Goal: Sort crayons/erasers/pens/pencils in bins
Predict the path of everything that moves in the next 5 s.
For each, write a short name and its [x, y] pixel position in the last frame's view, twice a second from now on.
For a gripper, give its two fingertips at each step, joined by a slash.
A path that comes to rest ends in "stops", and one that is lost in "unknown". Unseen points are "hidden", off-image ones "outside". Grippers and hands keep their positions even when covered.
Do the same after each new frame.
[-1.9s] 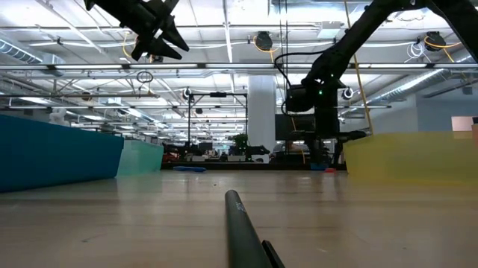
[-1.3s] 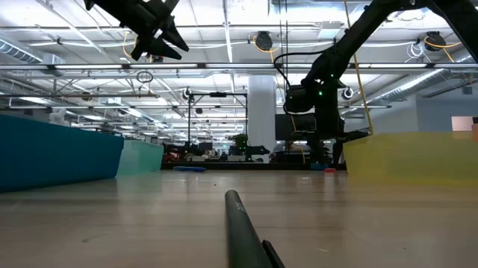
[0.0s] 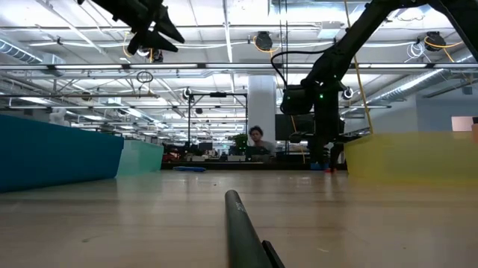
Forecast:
red eraser: [330, 170] [330, 170] [306, 163] [288, 170] [283, 172] [282, 172] [279, 168] [275, 163] [262, 139] [220, 60] [218, 49]
robot's left gripper: [178, 49]/[184, 41] [174, 41]/[178, 35] [166, 28]/[170, 22] [173, 11]/outside [172, 14]/[174, 1] [175, 6]/outside outside outside [163, 33]/[166, 23] [195, 60]/[200, 42] [213, 58]/[220, 34]
robot's right gripper: [332, 174]/[339, 175] [331, 172]/[337, 173] [309, 161]/[314, 161] [281, 166]/[283, 167] [275, 157]/[289, 161] [274, 161]/[288, 160] [271, 174]/[286, 173] [276, 176]/[285, 175] [266, 144]/[271, 144] [221, 53]/[224, 54] [221, 49]/[224, 51]

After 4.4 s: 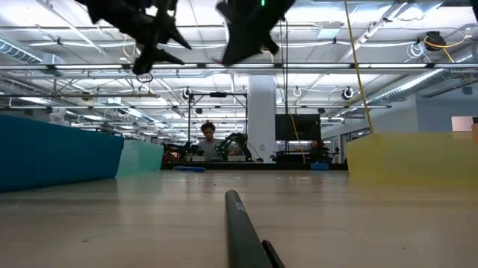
red eraser: [220, 62] [219, 51] [216, 44] [215, 45] [185, 76] [136, 127] hidden hidden hidden hidden hidden
robot's left gripper: [183, 63]/[189, 49] [212, 55]/[218, 30] [217, 53]/[220, 42] [217, 52]/[220, 42] [202, 64]/[203, 62] [137, 122]/[138, 122] [124, 160]/[133, 160] [115, 163]/[139, 161] [111, 163]/[137, 161] [109, 164]/[134, 162] [111, 148]/[135, 144]
robot's right gripper: [225, 66]/[228, 67] [223, 52]/[226, 53] [220, 46]/[222, 48] [219, 45]/[222, 47] [214, 40]/[222, 45] [218, 46]/[230, 54] [259, 96]/[272, 100] [287, 152]/[303, 153] [296, 158]/[322, 158] [303, 158]/[327, 157] [300, 162]/[325, 161]

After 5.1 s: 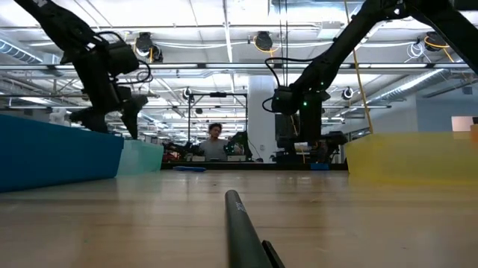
blue eraser: [320, 167] [320, 167] [320, 167] [320, 167] [318, 167] [316, 167] [294, 138] [268, 102] [242, 65] [238, 64] [234, 62]
orange bin: [474, 140] [472, 149] [472, 149] [472, 149] [471, 150] [468, 155] [466, 156] stops
robot's left gripper: [112, 143]/[136, 139] [114, 135]/[137, 130] [114, 136]/[137, 130] [118, 134]/[142, 127] [116, 136]/[141, 128] [117, 136]/[141, 128] [117, 136]/[141, 128] [120, 136]/[143, 127] [159, 105]/[172, 75] [194, 63]/[198, 29] [218, 71]/[223, 36]
robot's right gripper: [299, 164]/[323, 163] [298, 157]/[322, 156] [318, 154]/[344, 151] [313, 157]/[338, 156] [305, 169]/[329, 167] [307, 171]/[325, 170] [304, 167]/[317, 166] [291, 144]/[303, 144] [238, 68]/[243, 71] [223, 60]/[226, 61] [221, 58]/[224, 59]

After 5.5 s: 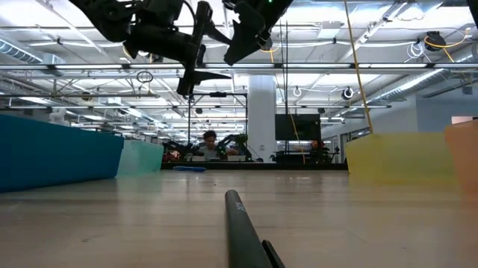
blue eraser: [230, 60] [217, 74] [204, 89] [196, 98] hidden hidden hidden hidden hidden hidden hidden
robot's left gripper: [231, 77]/[239, 47] [236, 63]/[237, 57] [231, 70]/[232, 67] [153, 114]/[154, 114] [120, 150]/[123, 150] [97, 144]/[113, 145] [100, 110]/[121, 107] [100, 108]/[121, 104] [97, 105]/[115, 105] [106, 104]/[124, 103] [117, 102]/[135, 98]
robot's right gripper: [226, 62]/[229, 63] [227, 63]/[231, 64] [225, 57]/[230, 60] [252, 60]/[256, 66] [228, 79]/[239, 84] [177, 129]/[194, 135] [163, 142]/[182, 147] [174, 151]/[195, 152] [186, 154]/[206, 157] [199, 167]/[216, 165] [202, 171]/[208, 170]

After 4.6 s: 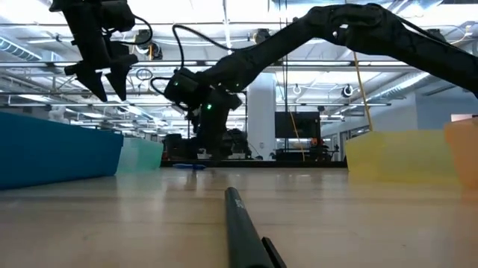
blue pen: [189, 167] [192, 168] [193, 169] [191, 170] [190, 170] [191, 170] [180, 169] [179, 170] [214, 173] [241, 176] [240, 176]
robot's left gripper: [107, 104]/[125, 102] [118, 102]/[136, 97] [116, 85]/[134, 76] [125, 82]/[142, 70] [133, 83]/[150, 68] [133, 83]/[150, 67] [129, 84]/[145, 67] [124, 86]/[140, 69] stops
robot's right gripper: [199, 169]/[214, 167] [195, 170]/[197, 170] [180, 138]/[183, 139] [188, 139]/[198, 143] [186, 160]/[196, 161] [191, 175]/[196, 174] [182, 169]/[190, 169] [185, 172]/[186, 172] [205, 169]/[206, 169] [272, 166]/[276, 165] [243, 174]/[257, 169]

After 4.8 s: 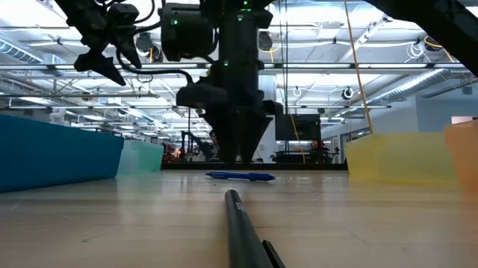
blue pen: [240, 176] [240, 176] [265, 162] [197, 57] [263, 43] hidden hidden hidden hidden hidden hidden
robot's left gripper: [125, 85]/[140, 68] [125, 84]/[140, 67] [118, 63]/[133, 44] [126, 19]/outside [153, 8]/outside outside [154, 2]/outside outside outside outside outside
robot's right gripper: [239, 165]/[252, 162] [268, 205]/[277, 201] [272, 181]/[274, 181] [188, 53]/[190, 55] [246, 48]/[248, 49] [397, 98]/[400, 97] [435, 155]/[442, 154] [395, 135]/[413, 135] [297, 72]/[311, 76] [166, 43]/[200, 69] [213, 134]/[256, 150]

